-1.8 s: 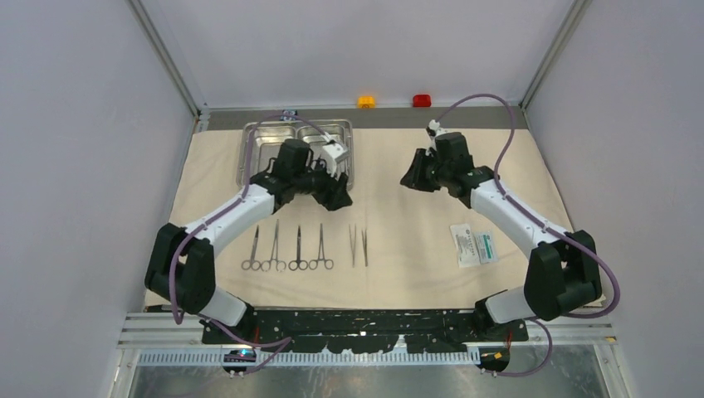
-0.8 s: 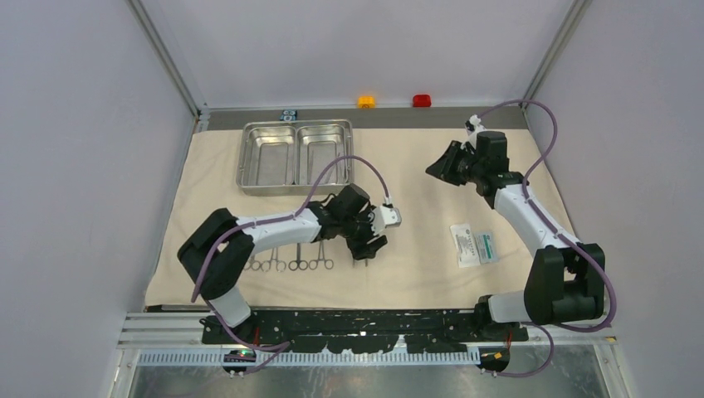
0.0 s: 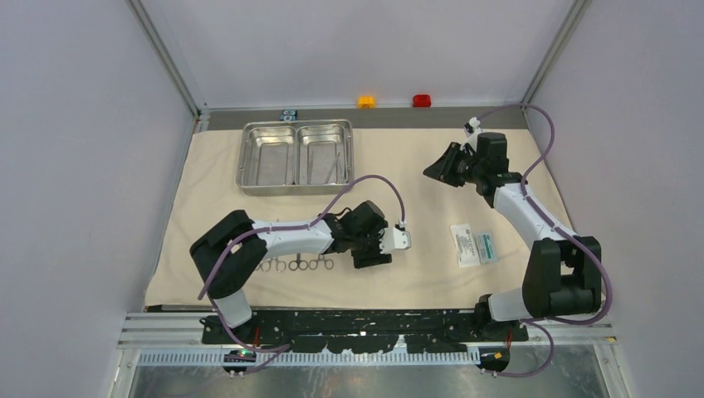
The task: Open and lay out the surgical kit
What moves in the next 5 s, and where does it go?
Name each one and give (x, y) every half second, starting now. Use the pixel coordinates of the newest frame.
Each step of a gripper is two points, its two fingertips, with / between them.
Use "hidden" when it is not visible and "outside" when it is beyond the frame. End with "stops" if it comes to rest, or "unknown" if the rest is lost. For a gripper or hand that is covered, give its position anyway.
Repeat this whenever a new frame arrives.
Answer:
robot's left gripper: (371, 243)/(373, 262) (369, 242)/(371, 261) (368, 241)/(370, 261) (368, 242)/(369, 262) (370, 240)/(371, 261) (368, 228)/(371, 249) (310, 168)/(329, 183) (278, 151)/(298, 155) (302, 137)/(319, 141) (331, 153)/(345, 158) (320, 154)/(333, 160)

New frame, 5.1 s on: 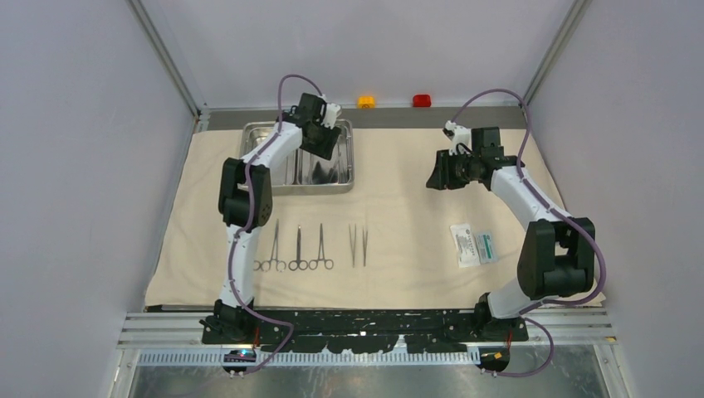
robot's left gripper: (317, 153)/(330, 158) (313, 155)/(327, 161) (311, 165)/(324, 174) (315, 173)/(326, 184) (316, 172)/(326, 183) (320, 162)/(327, 169) (321, 143)/(329, 148) (314, 144)/(323, 147) (322, 153)/(333, 156) (331, 159)/(344, 163) (331, 157)/(338, 161)

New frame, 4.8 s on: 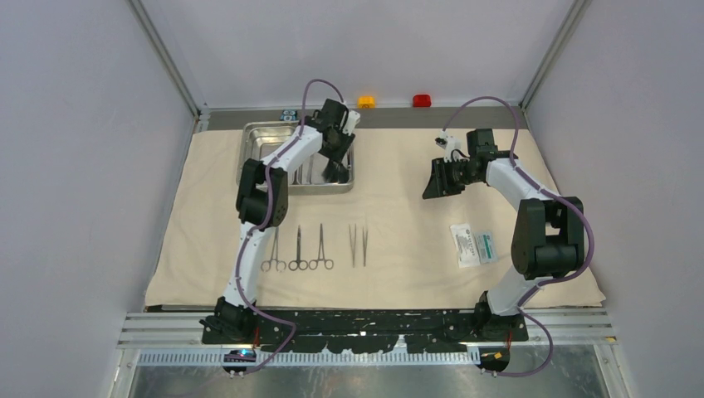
slim metal scalpel handle: (332, 167) (328, 165) (321, 163) (317, 162) stops
robot's left gripper: (331, 157)/(340, 162) (332, 154)/(335, 156) (323, 145)/(325, 146) (318, 141)/(326, 143) stops

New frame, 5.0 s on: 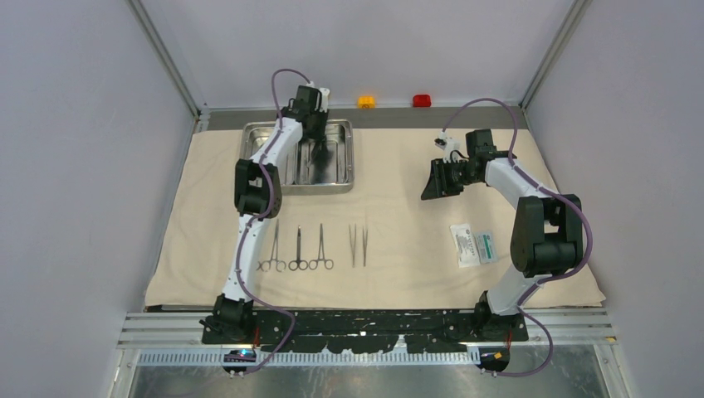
slim metal scalpel handle: (312, 161) (312, 160) (313, 159) (317, 155) (327, 149) (367, 185) (403, 224) (411, 240) stops
robot's left gripper: (321, 138)/(325, 139) (322, 139)/(325, 140) (324, 139)/(324, 139) (324, 134)/(325, 134) (327, 122)/(328, 122) (376, 163)/(377, 163) (407, 204)/(407, 204) (415, 225)/(416, 225) (415, 225)/(416, 225) (413, 222)/(414, 222) (410, 225)/(411, 225)
robot's right gripper: (422, 197)/(429, 196) (422, 197)/(429, 196) (422, 197)/(429, 196) (423, 195)/(429, 195) (423, 194)/(429, 193) (437, 181)/(445, 180) (460, 173)/(468, 174) (459, 179)/(468, 180) stops

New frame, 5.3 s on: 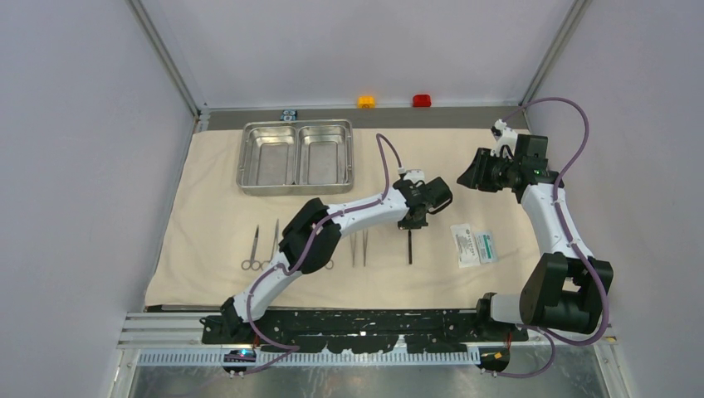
robot's left gripper: (409, 225)/(410, 225) (408, 225)/(410, 225) (404, 221)/(413, 222) (373, 164)/(392, 167) (315, 132)/(329, 134) (311, 145)/(320, 146) (310, 146)/(316, 146) (307, 149)/(309, 149) stops

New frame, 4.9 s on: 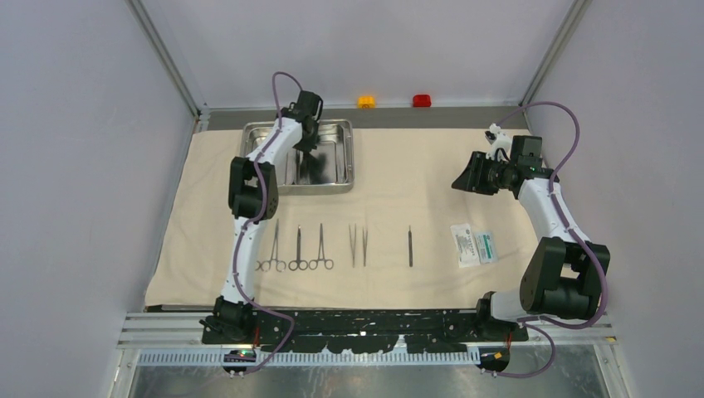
robot's left gripper: (305, 151)/(306, 151) (312, 148)/(313, 149) (321, 145)/(322, 145) (320, 143)/(327, 143) (317, 140)/(325, 141) (318, 147)/(324, 147) (320, 148)/(322, 148) (325, 142)/(325, 142) (324, 137)/(324, 137) stops

